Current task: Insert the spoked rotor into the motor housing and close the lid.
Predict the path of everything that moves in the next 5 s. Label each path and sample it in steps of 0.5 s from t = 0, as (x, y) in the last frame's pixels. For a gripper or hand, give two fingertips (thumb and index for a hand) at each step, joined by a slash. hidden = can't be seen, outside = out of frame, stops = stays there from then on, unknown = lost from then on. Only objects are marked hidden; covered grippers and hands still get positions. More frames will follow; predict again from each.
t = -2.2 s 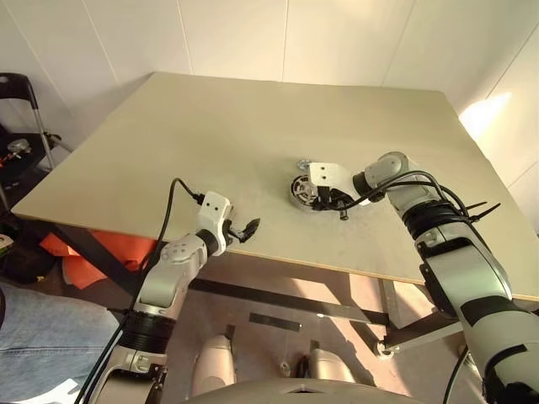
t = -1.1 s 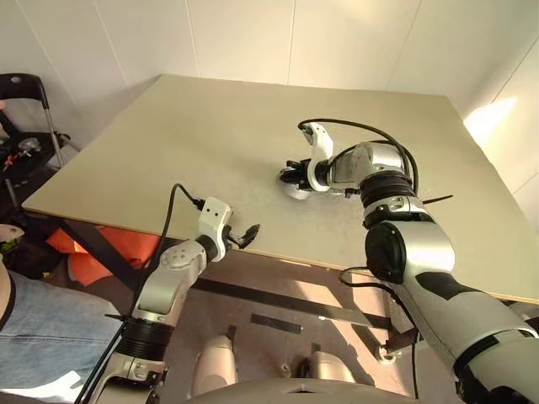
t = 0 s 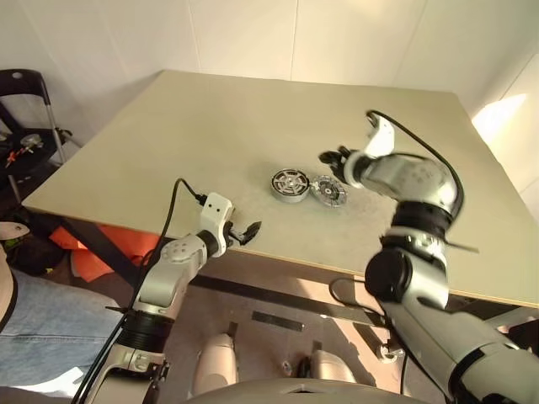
round silver lid: (328, 191) (328, 190) (327, 190) (326, 189) (325, 187) (327, 188) (326, 184) (313, 181) (299, 179) (291, 178) (291, 179)
left gripper: (261, 221)/(231, 208) (268, 223)/(241, 207) (266, 224)/(240, 207) (260, 225)/(234, 208) (257, 223)/(232, 206) (258, 223)/(233, 206) (259, 223)/(233, 205) (259, 221)/(233, 204) (259, 219)/(233, 203) (259, 210)/(232, 194) (259, 203)/(230, 188)
right gripper: (319, 157)/(334, 173) (344, 182)/(356, 205) (352, 190)/(359, 214) (329, 179)/(336, 202) (317, 176)/(324, 199) (320, 179)/(327, 198) (322, 173)/(328, 191) (300, 155)/(310, 176) (277, 138)/(291, 160) (271, 154)/(292, 148) (275, 174)/(294, 159)

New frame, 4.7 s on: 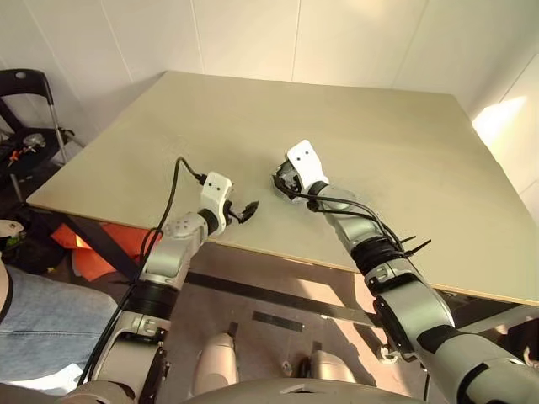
left gripper: (259, 201)/(230, 186) (259, 204)/(229, 189) (259, 206)/(229, 191) (258, 208)/(229, 192) (258, 209)/(229, 193) stops
right gripper: (273, 176)/(292, 160) (276, 173)/(296, 158) (274, 177)/(296, 158) (277, 178)/(297, 160) (279, 178)/(300, 162) (280, 182)/(300, 164) (280, 180)/(300, 163) (280, 179)/(300, 162) (280, 176)/(300, 160) (282, 176)/(302, 160) (284, 179)/(304, 162)

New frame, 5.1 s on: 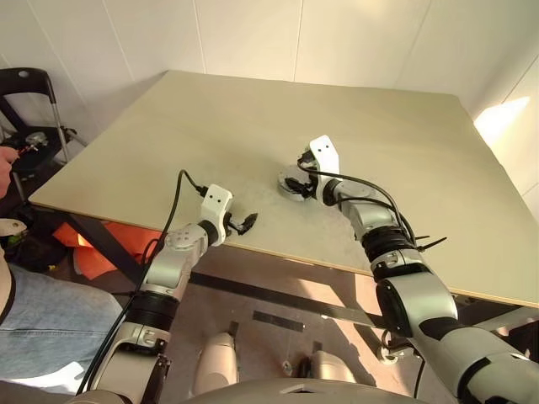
left gripper: (258, 213)/(230, 196) (258, 213)/(230, 196) (257, 213)/(230, 196) (257, 214)/(229, 197) (256, 216)/(229, 199) (255, 217)/(228, 200) (255, 219)/(228, 202) (255, 219)/(228, 203) (269, 191)/(237, 176) (281, 182)/(272, 192) (286, 177)/(288, 194)
human hand on the right: (2, 147)/(18, 153) (2, 151)/(20, 159) (2, 145)/(20, 163) (1, 145)/(20, 159) (2, 143)/(21, 155) (5, 135)/(27, 156) (11, 133)/(31, 156) (17, 137)/(37, 158) (20, 139)/(41, 161) (27, 139)/(47, 162) (28, 138)/(48, 160)

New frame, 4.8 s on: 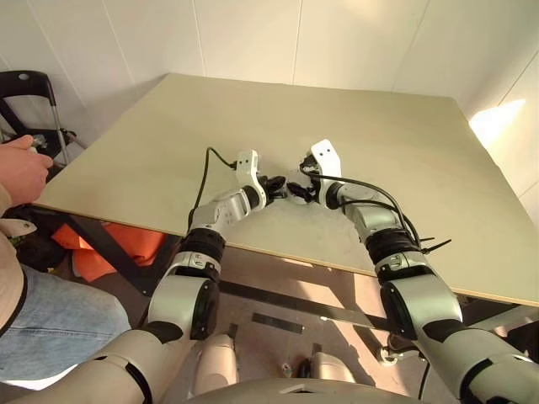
round silver motor housing: (298, 188) (299, 189) (301, 190) (303, 190) (307, 191) (312, 193) (314, 193) (313, 194) (310, 190) (307, 184) (303, 179)
round silver lid: (298, 184) (299, 185) (301, 186) (303, 186) (307, 187) (312, 189) (314, 189) (313, 189) (310, 185) (307, 180) (303, 175)
left gripper: (286, 178)/(287, 194) (288, 177)/(290, 192) (290, 176)/(292, 190) (292, 176)/(295, 189) (296, 177)/(299, 190) (299, 179)/(303, 192) (300, 181)/(305, 193) (300, 184)/(304, 194) (296, 183)/(300, 193) (292, 181)/(296, 192) (287, 178)/(291, 190)
right gripper: (286, 184)/(304, 167) (288, 185)/(307, 168) (290, 186)/(310, 169) (291, 187)/(313, 169) (292, 179)/(314, 164) (302, 175)/(321, 171) (317, 187)/(331, 196) (318, 187)/(334, 203) (309, 181)/(324, 199) (303, 177)/(316, 195) (297, 172)/(309, 190)
human hand on the right: (31, 138)/(51, 161) (23, 137)/(44, 159) (14, 135)/(36, 157) (8, 135)/(24, 153) (11, 136)/(16, 149) (30, 144)/(33, 161) (55, 161)/(52, 183) (69, 167)/(61, 189) (60, 159)/(52, 181) (50, 153)/(42, 175) (40, 147)/(32, 170)

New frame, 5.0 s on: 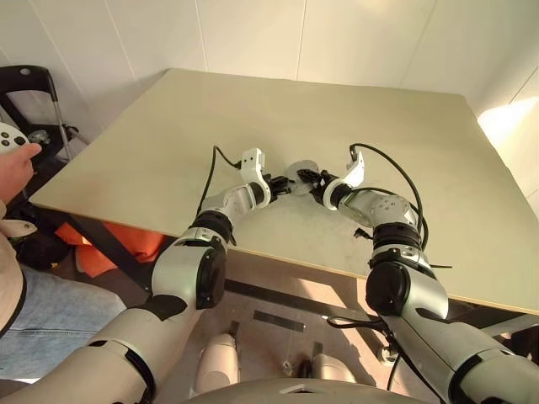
round silver motor housing: (303, 179) (300, 168) (280, 154) (267, 144) (267, 144) (270, 148) (249, 159) (203, 173) (187, 180) stops
round silver lid: (303, 175) (300, 164) (280, 149) (267, 139) (267, 139) (270, 143) (248, 154) (203, 168) (187, 176) stops
left gripper: (287, 178)/(291, 190) (277, 167)/(275, 179) (257, 148)/(257, 166) (250, 131)/(250, 158) (261, 125)/(257, 155) (266, 130)/(261, 155) (246, 141)/(241, 166) (200, 154)/(201, 177) (170, 155)/(173, 179) (168, 145)/(166, 171) (212, 157)/(198, 166)
right gripper: (297, 172)/(309, 190) (298, 160)/(305, 180) (278, 144)/(288, 167) (265, 135)/(278, 159) (264, 135)/(277, 159) (268, 133)/(282, 160) (280, 134)/(293, 161) (285, 141)/(298, 164) (279, 146)/(293, 167) (274, 151)/(291, 168) (301, 168)/(320, 169)
human hand on the right: (40, 147)/(32, 170) (31, 136)/(19, 157) outside outside outside outside outside outside (10, 114)/(10, 132) (3, 123)/(6, 143) (3, 136)/(15, 152)

